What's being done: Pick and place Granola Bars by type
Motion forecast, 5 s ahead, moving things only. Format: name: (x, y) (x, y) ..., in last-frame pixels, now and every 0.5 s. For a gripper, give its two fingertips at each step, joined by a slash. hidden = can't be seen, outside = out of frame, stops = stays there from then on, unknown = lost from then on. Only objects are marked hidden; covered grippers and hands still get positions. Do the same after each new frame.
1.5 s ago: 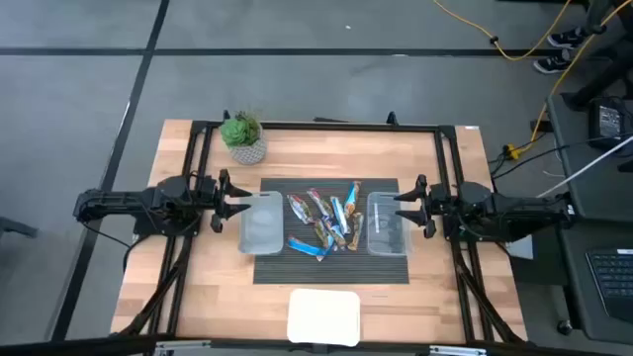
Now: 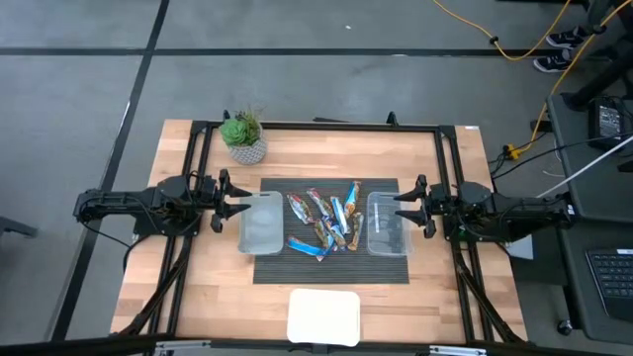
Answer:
robot's left gripper: (253, 196)/(252, 206) (253, 196)/(252, 206) (253, 196)/(252, 206) (253, 195)/(252, 205) (251, 183)/(251, 192) (243, 160)/(245, 170) (291, 139)/(296, 150) (316, 163)/(318, 173) (318, 178)/(320, 194) (316, 187)/(317, 202) (314, 194)/(315, 208)
robot's right gripper: (395, 212)/(394, 199) (395, 212)/(394, 199) (395, 212)/(394, 199) (396, 211)/(394, 199) (398, 205)/(396, 193) (408, 186)/(408, 173) (403, 174)/(405, 158) (396, 178)/(398, 163) stops

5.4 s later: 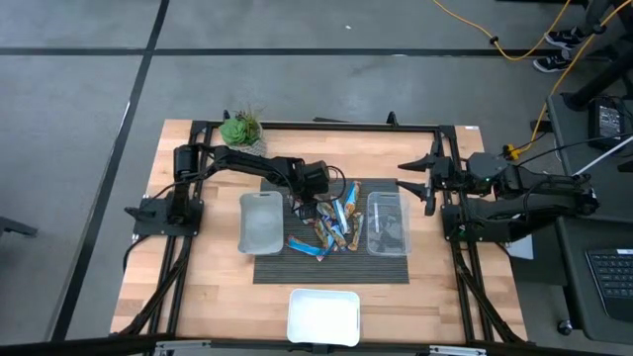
granola bar with red-tipped clear wrapper: (321, 206) (324, 205) (327, 199) (327, 181) (304, 162) (280, 143) (269, 149) (274, 187) (267, 203) (264, 221) (265, 229)
robot's left gripper: (314, 197)/(315, 206) (318, 196)/(319, 199) (323, 188)/(323, 191) (318, 166)/(318, 169) (288, 139)/(289, 142) (255, 125)/(257, 128) (263, 142)/(264, 145) (264, 181)/(264, 184) (256, 193)/(256, 196) (254, 210)/(254, 213) (256, 218)/(256, 221)

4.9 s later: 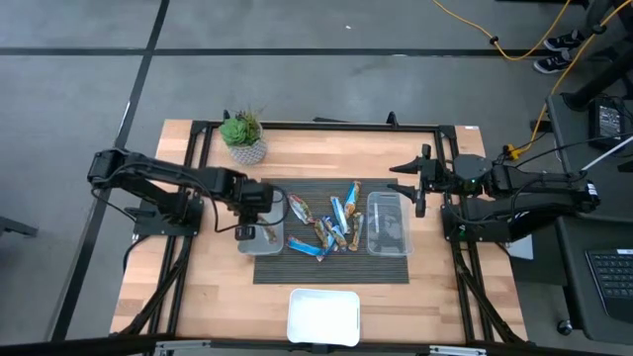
robot's left gripper: (257, 217)/(257, 220) (256, 220)/(256, 222) (256, 217)/(256, 224) (273, 206)/(273, 217) (293, 178)/(294, 191) (296, 167)/(298, 179) (307, 165)/(307, 177) (311, 177)/(311, 188) (306, 194)/(303, 206) (307, 203)/(302, 218) (306, 206)/(301, 221)

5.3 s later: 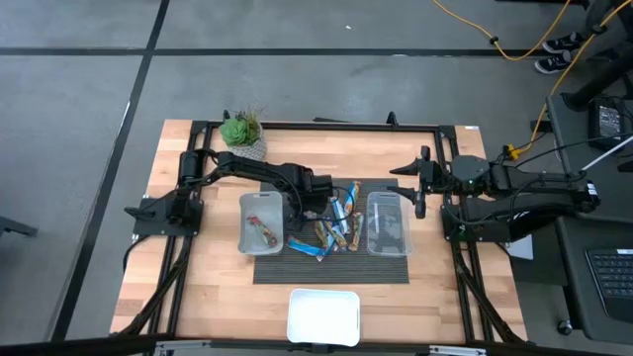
granola bar with blue and red wrapper: hidden hidden hidden hidden (316, 170) (301, 169) (281, 167) (263, 178) (259, 200) (262, 212) (265, 219)
robot's left gripper: (307, 206)/(303, 221) (306, 210)/(304, 216) (306, 208)/(305, 211) (325, 187)/(324, 190) (321, 171)/(321, 173) (313, 159)/(312, 162) (289, 162)/(289, 164) (266, 181)/(266, 183) (267, 204)/(267, 206) (264, 219)/(264, 221) (266, 222)/(265, 224)

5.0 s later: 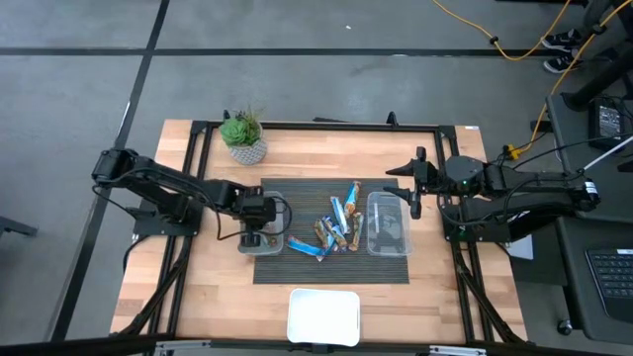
granola bar with blue and white wrapper: (339, 215) (339, 215) (339, 215) (339, 215) (339, 215) (339, 215) (339, 215) (339, 215) (340, 215) (341, 216) (340, 198)
robot's left gripper: (266, 222)/(265, 224) (266, 221)/(266, 226) (275, 209)/(274, 221) (302, 178)/(302, 192) (312, 174)/(312, 187) (329, 184)/(326, 197) (337, 192)/(331, 205) (338, 201)/(332, 213) (341, 204)/(337, 213) (339, 207)/(337, 210) (335, 206)/(335, 206)

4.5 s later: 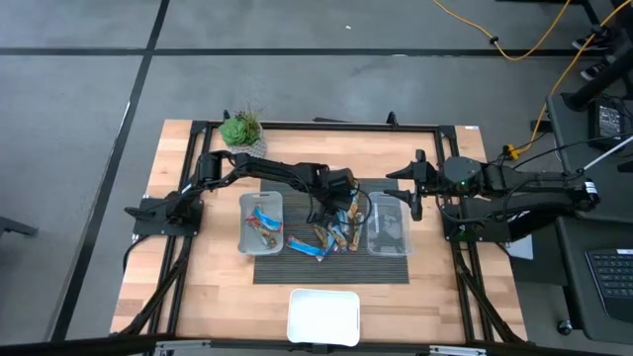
granola bar with blue and white wrapper: (341, 216) (340, 198) (339, 181) (325, 172) (316, 177) (322, 175) (324, 172) (326, 171) (326, 169) (333, 167) (346, 161)
robot's left gripper: (339, 207)/(337, 210) (335, 206)/(335, 206) (336, 179)/(336, 179) (319, 170)/(319, 170) (316, 174)/(316, 174) (323, 173)/(323, 173) (325, 171)/(325, 171) (326, 168)/(326, 168) (326, 165)/(326, 165) (326, 165)/(326, 165) (326, 167)/(325, 174)
robot's right gripper: (385, 191)/(386, 177) (385, 191)/(386, 177) (385, 191)/(386, 177) (383, 188)/(385, 173) (382, 183)/(384, 168) (375, 171)/(379, 155) (358, 171)/(363, 146) (338, 180)/(340, 153) (328, 186)/(327, 161) (327, 176)/(327, 170) (332, 169)/(332, 166)

